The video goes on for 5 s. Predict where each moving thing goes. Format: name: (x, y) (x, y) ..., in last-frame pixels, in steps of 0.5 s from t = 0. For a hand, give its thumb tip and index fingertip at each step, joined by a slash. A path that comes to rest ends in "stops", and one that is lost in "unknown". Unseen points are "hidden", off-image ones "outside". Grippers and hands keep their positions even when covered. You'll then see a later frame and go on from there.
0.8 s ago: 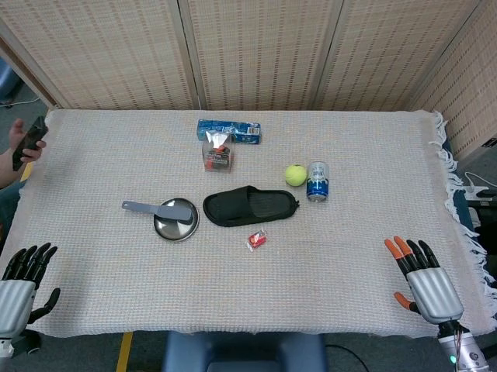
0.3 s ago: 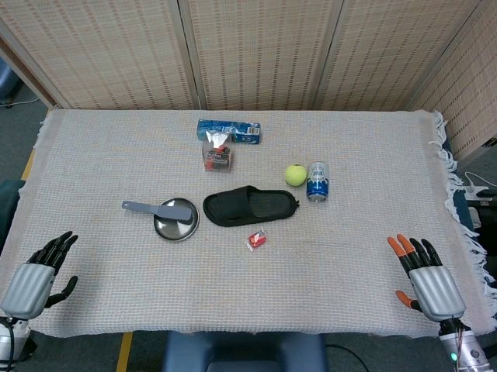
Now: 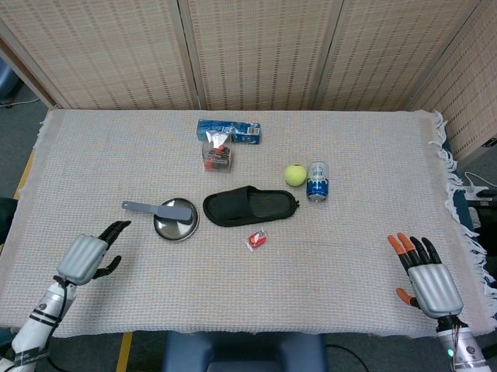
grey shoe brush: (158, 210) (158, 210) (158, 210) (157, 211) (157, 212) (160, 210) (166, 207) (182, 206) (199, 204) (209, 200) (204, 199)
left robot hand: (119, 257)/(130, 222) (163, 236)/(176, 208) (164, 229)/(175, 203) (162, 226)/(172, 203) (163, 226)/(172, 204) (168, 222)/(176, 200) (175, 217)/(182, 197) (190, 217)/(197, 196) (206, 216)/(213, 194) (215, 213)/(223, 191) (211, 212)/(220, 190)
right robot hand: (398, 290)/(390, 237) (400, 291)/(391, 238) (401, 291)/(392, 238) (400, 292)/(392, 239) (396, 290)/(386, 238) (351, 261)/(337, 221) (302, 230)/(285, 202) (287, 225)/(270, 200) (287, 229)/(269, 204) stops

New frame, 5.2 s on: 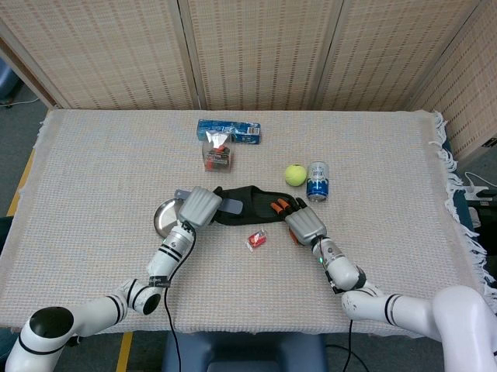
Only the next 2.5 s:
grey shoe brush: (210, 201) (214, 202) (203, 200) (200, 206) (159, 212) (155, 215)
left robot hand: (217, 213)/(223, 191) (221, 216)/(229, 196) (212, 214)/(219, 194) (211, 221)/(220, 202) (176, 229)/(183, 207) (171, 230)/(177, 206)
right robot hand: (290, 229)/(272, 205) (291, 229)/(273, 205) (294, 228)/(276, 204) (294, 222)/(276, 195) (296, 217)/(278, 185) (297, 221)/(277, 190)

